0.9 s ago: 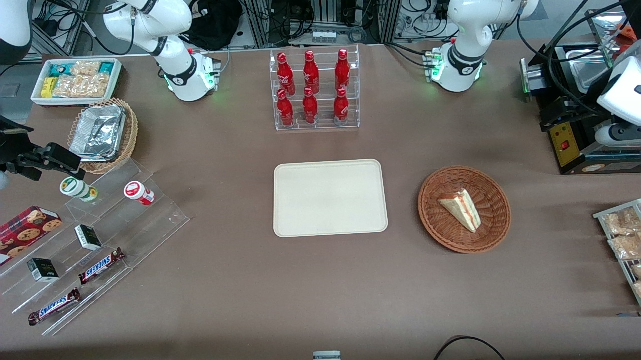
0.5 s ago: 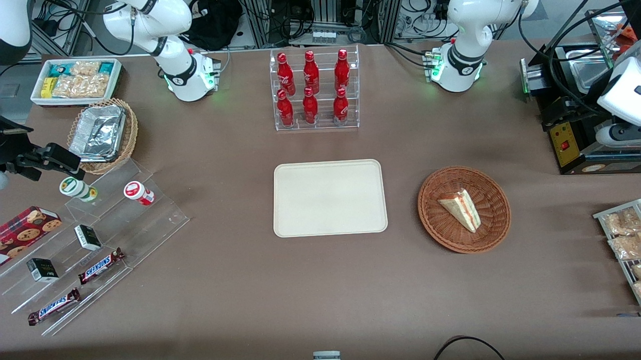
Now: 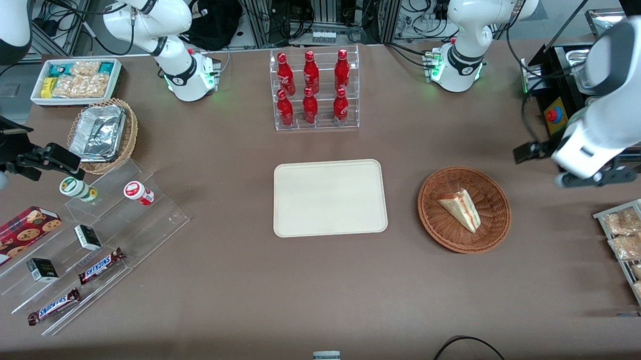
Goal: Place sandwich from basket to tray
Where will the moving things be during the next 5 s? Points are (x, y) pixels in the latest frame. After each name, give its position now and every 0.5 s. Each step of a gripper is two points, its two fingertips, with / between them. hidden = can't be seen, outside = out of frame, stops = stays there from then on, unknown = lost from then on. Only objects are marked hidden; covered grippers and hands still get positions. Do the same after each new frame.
triangular sandwich: (462, 209) (462, 209) (462, 209) (462, 209) (462, 209) (470, 210) (440, 201) (385, 195) (351, 196) (330, 196) (327, 194)
gripper: (519, 159)/(557, 155) (488, 189)/(516, 174) (467, 201)/(485, 181) (451, 206)/(469, 188) (455, 205)/(464, 195) (466, 203)/(470, 198) (443, 189)/(447, 187) (381, 177)/(386, 175) (339, 186)/(343, 185) (327, 182)/(331, 182) (327, 182)/(331, 181)

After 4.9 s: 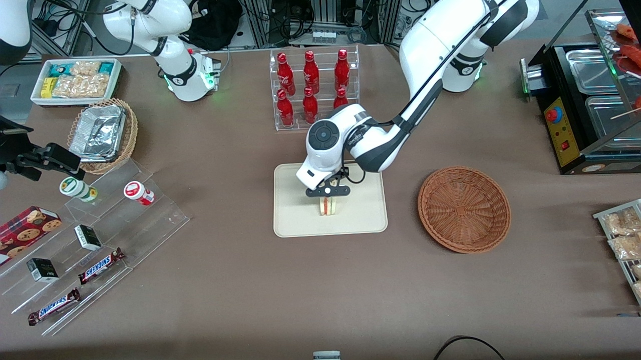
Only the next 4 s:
gripper: (326, 181)/(330, 181) (322, 183)/(335, 182) (330, 183)/(359, 177) (409, 165)/(442, 150) (482, 146)/(521, 133) (521, 123)/(563, 117) (538, 119)/(582, 116) (545, 130)/(588, 126) (554, 137)/(598, 132)

